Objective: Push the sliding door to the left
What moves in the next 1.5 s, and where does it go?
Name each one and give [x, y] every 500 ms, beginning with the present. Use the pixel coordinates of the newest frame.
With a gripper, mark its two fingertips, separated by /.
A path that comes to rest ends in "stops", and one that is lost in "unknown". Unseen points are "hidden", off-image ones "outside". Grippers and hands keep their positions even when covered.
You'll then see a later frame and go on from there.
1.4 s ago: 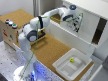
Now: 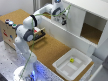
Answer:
white sliding cabinet door: [67, 17] [64, 15] [61, 14] [58, 12]
gripper: [65, 18]/[63, 18] [61, 17]/[60, 16] [59, 15]/[57, 15] [56, 14]/[54, 13]

